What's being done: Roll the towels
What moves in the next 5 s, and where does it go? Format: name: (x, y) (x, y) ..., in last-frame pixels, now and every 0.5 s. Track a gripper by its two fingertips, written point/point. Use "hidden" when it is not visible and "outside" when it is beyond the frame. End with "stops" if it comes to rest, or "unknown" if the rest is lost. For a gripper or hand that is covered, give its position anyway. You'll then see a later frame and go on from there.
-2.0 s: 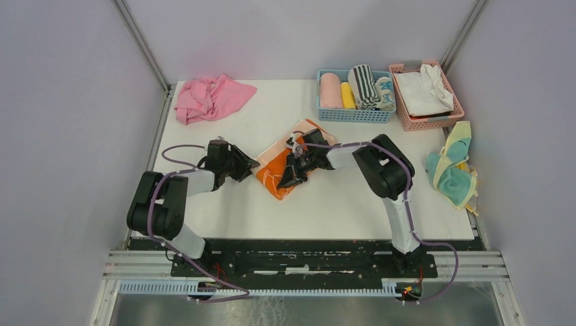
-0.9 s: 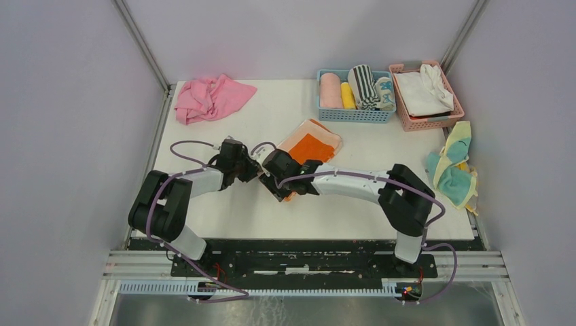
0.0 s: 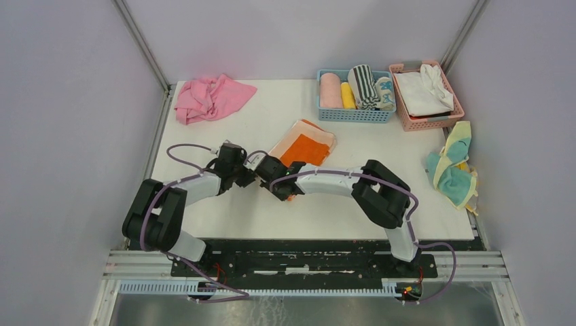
orange and peach towel: (298, 159) (289, 175) (291, 172) (292, 170) (297, 166) (298, 166) (298, 166) (297, 168) (296, 170) (298, 170) (302, 169)
robot's left gripper: (256, 177)/(261, 173) (238, 183)/(251, 172) (247, 192)/(260, 181) (256, 187)/(265, 179) (260, 180)/(269, 173) (261, 179)/(270, 172) (261, 179)/(270, 171) (244, 186)/(258, 174) (250, 192)/(264, 180) (261, 178)/(272, 168) (271, 172)/(279, 166)
robot's right gripper: (282, 194)/(282, 193) (276, 206)/(276, 206) (278, 200)/(279, 201) (279, 198)/(279, 198) (282, 196)/(291, 191) (277, 201)/(286, 186) (281, 193)/(282, 193) (276, 199)/(276, 199) (283, 196)/(283, 196) (287, 193)/(287, 193) (291, 188)/(296, 190)

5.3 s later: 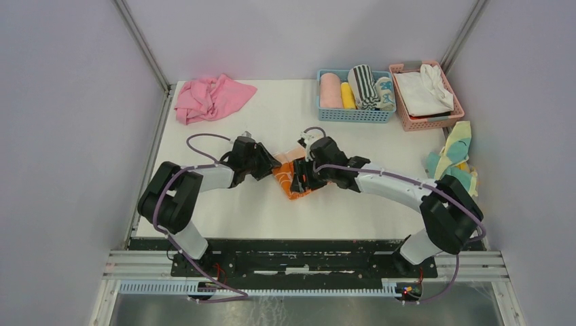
orange and peach towel: (304, 168) (309, 166) (307, 166) (292, 182) (292, 182) (295, 181) (298, 181) (300, 180) (300, 180) (294, 183) (292, 185)
robot's left gripper: (272, 171)/(280, 165) (272, 171)/(281, 165) (272, 171)/(281, 164) (252, 188)/(266, 178) (255, 192)/(268, 182) (269, 183)/(277, 177) (275, 181)/(283, 176) (275, 181)/(284, 176) (265, 193)/(275, 185) (254, 196)/(268, 184) (266, 193)/(280, 181)
robot's right gripper: (291, 189)/(303, 185) (284, 193)/(293, 183) (292, 190)/(295, 187) (279, 204)/(281, 203) (282, 201)/(282, 202) (287, 200)/(289, 201) (293, 198)/(308, 193) (285, 203)/(298, 191) (291, 204)/(296, 199) (287, 207)/(291, 205) (291, 204)/(293, 206)

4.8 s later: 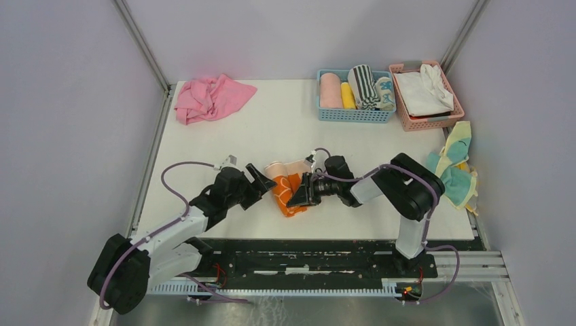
robot's left gripper: (261, 195)/(275, 183) (274, 186)/(286, 177) (278, 183)/(286, 177) (276, 185)/(283, 178) (270, 190)/(279, 181) (258, 187)/(270, 172) (261, 195)/(272, 180) (270, 189)/(277, 179) stops
robot's right gripper: (288, 206)/(290, 206) (293, 204)/(295, 206) (298, 202)/(311, 199) (283, 209)/(299, 190) (292, 206)/(296, 199) (287, 206)/(291, 203) (287, 206)/(288, 207) (289, 203)/(296, 204) (287, 200)/(302, 183) (281, 209)/(290, 187) (287, 199)/(295, 184)

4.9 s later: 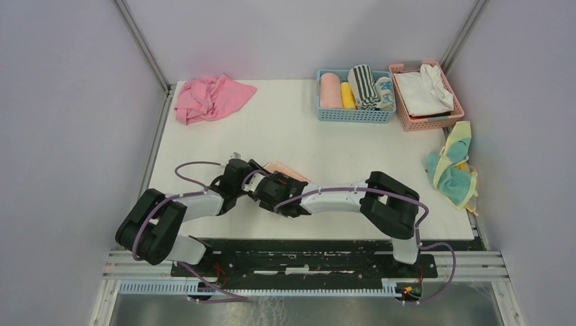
orange and peach towel: (286, 185) (283, 184) (295, 172) (323, 112) (348, 74) (344, 82) (344, 88) stops
robot's left gripper: (270, 188)/(278, 178) (256, 183)/(267, 169) (228, 171)/(243, 157) (192, 143)/(216, 132) (191, 155)/(216, 146) (192, 157)/(216, 148) (192, 157)/(216, 148) (192, 158)/(216, 149) (192, 158)/(217, 149) (194, 154)/(219, 145) (174, 158)/(199, 149)
robot's right gripper: (285, 202)/(294, 184) (287, 191)/(292, 184) (298, 188)/(304, 181) (329, 113)/(338, 109) (354, 79)/(361, 75) (340, 98)/(347, 94) (343, 98)/(351, 98) (341, 99)/(354, 99) (338, 97)/(357, 97) (367, 97)/(395, 100) (402, 145)/(433, 151)

